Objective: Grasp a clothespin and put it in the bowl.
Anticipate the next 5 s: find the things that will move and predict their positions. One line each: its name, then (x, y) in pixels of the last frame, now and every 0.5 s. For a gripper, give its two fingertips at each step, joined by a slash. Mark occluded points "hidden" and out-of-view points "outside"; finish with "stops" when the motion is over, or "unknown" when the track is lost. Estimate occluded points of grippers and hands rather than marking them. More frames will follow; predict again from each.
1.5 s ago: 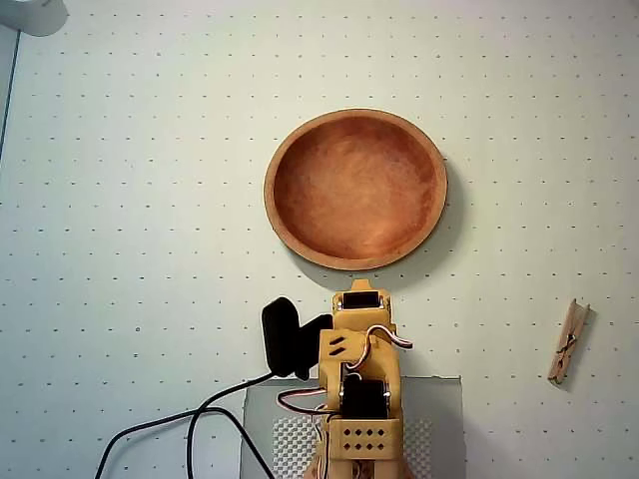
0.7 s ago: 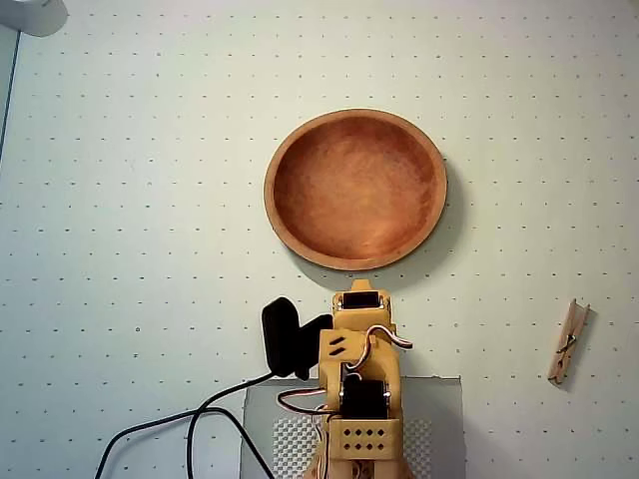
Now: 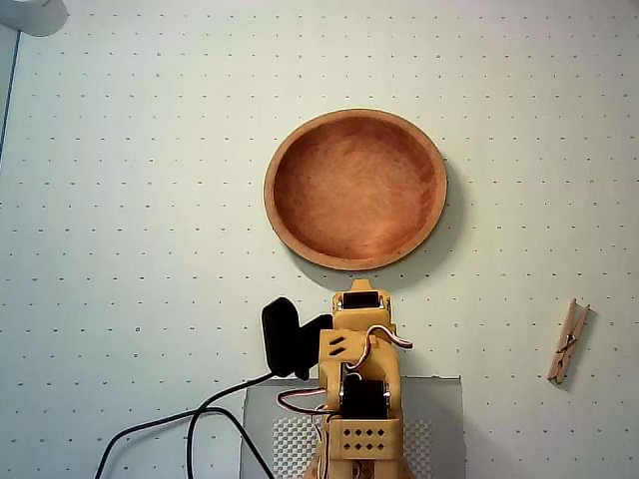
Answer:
yellow robot gripper: (360, 280)/(360, 290) (390, 260)/(392, 269) (420, 241)/(423, 247) (459, 244)/(465, 249) (532, 288)/(539, 288) (563, 305)/(572, 303) (569, 316)/(579, 313) (571, 327)/(582, 324) (577, 324)/(595, 320) (582, 323)/(608, 312) (578, 327)/(608, 316)

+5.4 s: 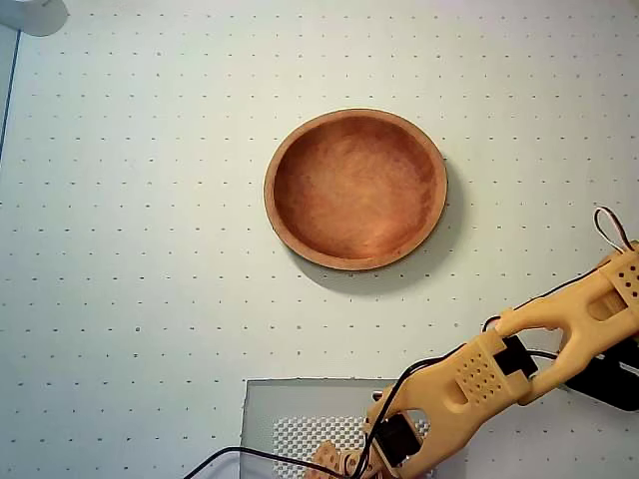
wooden clothespin: (569, 341) (569, 341) (569, 341) (569, 341) (569, 341) (569, 341) (569, 341) (569, 341) hidden hidden (567, 192)
yellow robot gripper: (569, 326)/(606, 322) (562, 331)/(601, 330) (560, 333)/(600, 330) (558, 333)/(597, 335) (557, 339)/(594, 340) (556, 342)/(594, 344) (556, 343)/(594, 345) (560, 343)/(594, 345) (576, 345)/(595, 345) (571, 290)/(589, 292) (560, 222)/(581, 225)

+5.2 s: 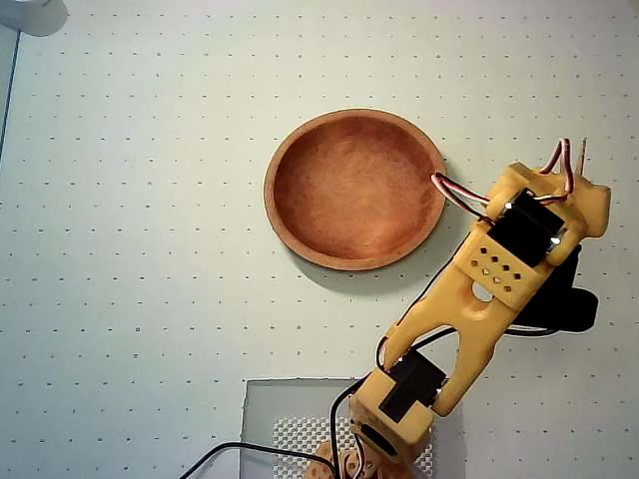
wooden clothespin: (567, 192) (409, 196) (347, 211) hidden hidden hidden hidden hidden hidden hidden hidden
yellow robot gripper: (556, 195)/(578, 199) (398, 199)/(420, 200) (337, 215)/(359, 214) (341, 204)/(362, 204) (345, 194)/(364, 194) (346, 193)/(364, 193) (345, 198)/(362, 198) (341, 198)/(361, 198) (338, 196)/(366, 196) (342, 177)/(368, 184) (348, 155)/(369, 169)

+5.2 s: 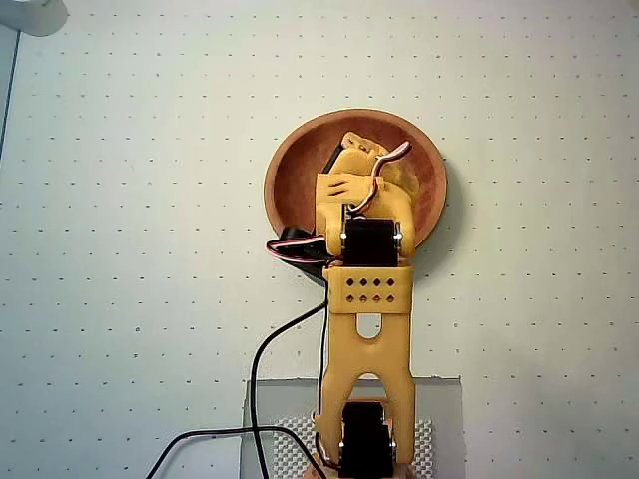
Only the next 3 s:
yellow robot gripper: (350, 146)/(369, 164) (365, 154)/(367, 165) (367, 197)/(367, 208) (367, 233)/(367, 244) (365, 261)/(365, 272) (364, 275)/(364, 285) (363, 276)/(363, 286)

